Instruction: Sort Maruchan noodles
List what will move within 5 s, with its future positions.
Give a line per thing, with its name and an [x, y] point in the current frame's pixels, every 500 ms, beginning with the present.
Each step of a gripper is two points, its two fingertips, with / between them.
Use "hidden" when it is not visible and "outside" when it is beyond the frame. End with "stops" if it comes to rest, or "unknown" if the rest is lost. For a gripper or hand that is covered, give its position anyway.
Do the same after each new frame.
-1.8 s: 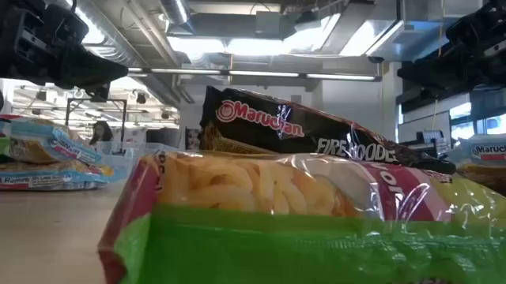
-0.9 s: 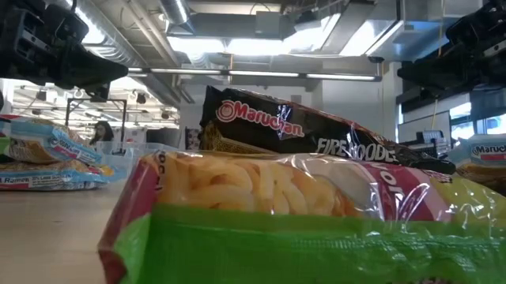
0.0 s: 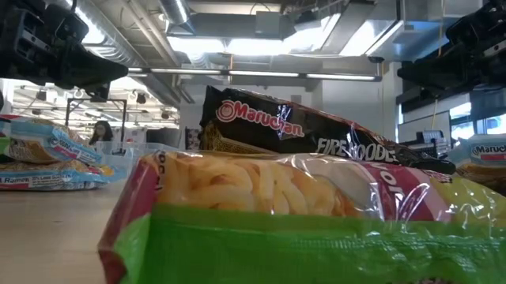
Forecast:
robot's left gripper: [124, 70]/[124, 70] [130, 21]/[130, 21] [154, 37]/[154, 37] [219, 52]/[219, 52] [264, 64]/[266, 62] [281, 117]/[290, 106] [280, 144]/[290, 133] [279, 149]/[290, 138] [285, 161]/[292, 153] [294, 150]/[294, 150] [299, 115]/[299, 115]
robot's right gripper: [400, 75]/[400, 75] [400, 73]/[400, 73] [401, 66]/[401, 66] [391, 82]/[391, 82] [388, 85]/[388, 85] [391, 92]/[385, 102] [392, 122]/[385, 130] [389, 116]/[383, 125] [388, 116]/[383, 125] [386, 114]/[381, 123] [382, 106]/[378, 122]

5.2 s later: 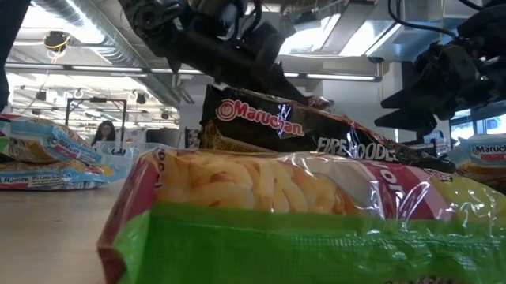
black Maruchan Fire Noodle packet: [334, 125] [341, 105] [342, 95] [339, 96] [335, 96] [327, 82] [320, 77] [316, 74] [314, 74] [309, 76] [287, 78]
robot's left gripper: [307, 102]/[307, 102] [316, 81]/[316, 81] [320, 68]/[320, 68] [320, 68]/[321, 67] [307, 70]/[313, 53] [310, 68]/[318, 49] [311, 68]/[317, 48] [303, 75]/[309, 57] [306, 70]/[309, 59] [301, 71]/[303, 67] [279, 69]/[280, 68]
robot's right gripper: [379, 107]/[375, 123] [375, 103]/[366, 119] [367, 96]/[357, 115] [349, 101]/[341, 111] [344, 111]/[340, 113] [335, 94]/[331, 96] [325, 91]/[323, 93] [321, 82]/[319, 85] [321, 77]/[319, 81] [323, 71]/[319, 79] [349, 85]/[343, 92]

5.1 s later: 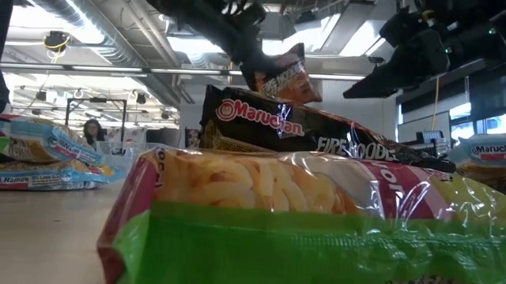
black Maruchan Fire Noodle packet: [282, 78] [265, 111] hidden hidden hidden hidden hidden hidden hidden hidden hidden
robot's left gripper: [276, 73]/[277, 72] [261, 104]/[262, 104] [260, 115]/[260, 115] [266, 130]/[267, 130] [271, 133]/[271, 133] [258, 151]/[258, 151] [260, 147]/[261, 149] [258, 141]/[259, 143] [261, 112]/[264, 112] [261, 83]/[265, 81] [234, 96]/[234, 90]
robot's right gripper: [350, 89]/[344, 96] [350, 99]/[346, 103] [349, 98]/[346, 102] [349, 98]/[346, 102] [349, 98]/[346, 102] [350, 97]/[346, 102] [352, 96]/[346, 102] [352, 96]/[346, 102] [352, 96]/[346, 102] [355, 94]/[347, 103] [367, 91]/[351, 113]

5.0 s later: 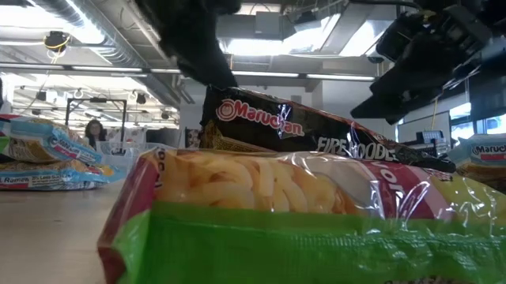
black Maruchan Fire Noodle packet: [316, 139] [316, 139] [316, 139] [316, 139] [314, 139] [304, 136] [296, 130] [299, 125] [298, 124] [309, 133] [308, 134]
green and yellow noodle packet: [316, 223] [316, 223] [316, 223] [316, 223] [321, 223] [333, 224] [336, 224] [346, 217] [344, 217] [333, 218] [329, 218]
robot's left gripper: [234, 96]/[234, 90] [185, 77]/[178, 62] [162, 40]/[150, 14] [206, 108]/[203, 92] [207, 143]/[204, 137] [212, 173]/[211, 173] [215, 172]/[213, 172] [224, 168]/[225, 169] [224, 162]/[224, 161] [225, 154]/[225, 152] [226, 156]/[226, 152]
robot's right gripper: [367, 91]/[351, 113] [377, 77]/[353, 117] [382, 73]/[366, 126] [424, 124]/[410, 172] [392, 129]/[394, 183] [351, 133]/[358, 197] [327, 105]/[334, 172] [327, 92]/[328, 161] [330, 95]/[330, 164] [342, 131]/[348, 193] [340, 131]/[346, 193]

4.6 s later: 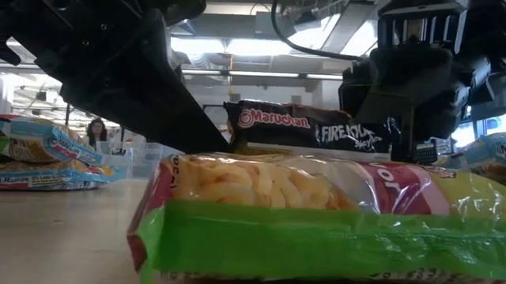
black Maruchan Fire Noodle packet: [311, 135] [307, 133] [304, 136] [301, 142] [283, 143] [265, 136] [248, 129] [231, 102] [213, 71] [219, 72] [239, 75]
robot's left gripper: [226, 154]/[227, 150] [227, 157]/[228, 154] [234, 158]/[236, 156] [217, 127]/[214, 119] [194, 73]/[190, 62] [202, 48]/[199, 26] [223, 44]/[227, 27] [230, 78]/[235, 39] [219, 76]/[218, 30] [217, 68]/[215, 45] [243, 84]/[244, 76]
robot's right gripper: [345, 131]/[350, 195] [340, 131]/[346, 193] [332, 117]/[335, 174] [322, 139]/[323, 156] [316, 147]/[316, 152] [305, 141]/[304, 145] [290, 126]/[289, 128] [271, 94]/[270, 96] [256, 74]/[256, 75] [254, 68]/[252, 76] [336, 93]/[325, 97]

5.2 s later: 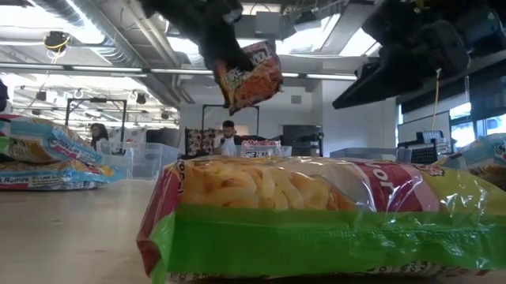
black Maruchan Fire Noodle packet: [248, 76] [261, 105] [260, 136] [261, 147] [263, 155] stops
robot's left gripper: [250, 73]/[251, 69] [261, 103]/[263, 102] [259, 138]/[260, 137] [259, 150]/[260, 149] [254, 146]/[257, 148] [264, 120]/[268, 119] [263, 82]/[266, 76] [234, 67]/[235, 51] [217, 74]/[212, 47] [223, 86]/[226, 70] [223, 87]/[226, 71]
robot's right gripper: [343, 101]/[334, 105] [347, 120]/[341, 123] [349, 131]/[346, 133] [348, 129]/[345, 132] [347, 128]/[345, 131] [345, 123]/[343, 127] [350, 124]/[345, 128] [353, 108]/[344, 118] [421, 87]/[397, 109] outside [485, 145]/[484, 144]

